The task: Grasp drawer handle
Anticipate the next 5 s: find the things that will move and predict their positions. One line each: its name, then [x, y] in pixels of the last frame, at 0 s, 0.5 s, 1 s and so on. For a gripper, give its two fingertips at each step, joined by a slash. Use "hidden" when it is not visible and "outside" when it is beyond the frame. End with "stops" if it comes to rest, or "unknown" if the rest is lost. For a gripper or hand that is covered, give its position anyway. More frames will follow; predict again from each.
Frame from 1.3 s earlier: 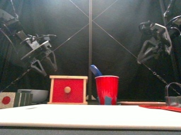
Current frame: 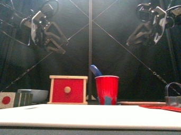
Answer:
left gripper: [68, 43]/[65, 53] [70, 42]/[67, 51] [71, 40]/[68, 50] [71, 41]/[69, 50] [67, 48]/[64, 54] [62, 54]/[60, 59] [57, 59]/[56, 62] [53, 55]/[52, 58] [52, 55]/[51, 58] [51, 56]/[50, 59] [53, 59]/[51, 63]
right gripper: [128, 45]/[127, 43] [124, 45]/[123, 42] [120, 44]/[119, 42] [114, 45]/[113, 43] [101, 52]/[99, 49] [87, 59]/[85, 56] [74, 64]/[71, 61] [62, 64]/[60, 61] [57, 71]/[56, 69] [60, 75]/[58, 73] [61, 76]/[59, 74]

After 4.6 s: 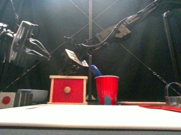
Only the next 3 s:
left gripper: [51, 56]/[49, 59] [53, 60]/[52, 64] [61, 62]/[51, 81] [68, 75]/[56, 92] [72, 82]/[59, 97] [73, 84]/[61, 99] [74, 84]/[62, 99]

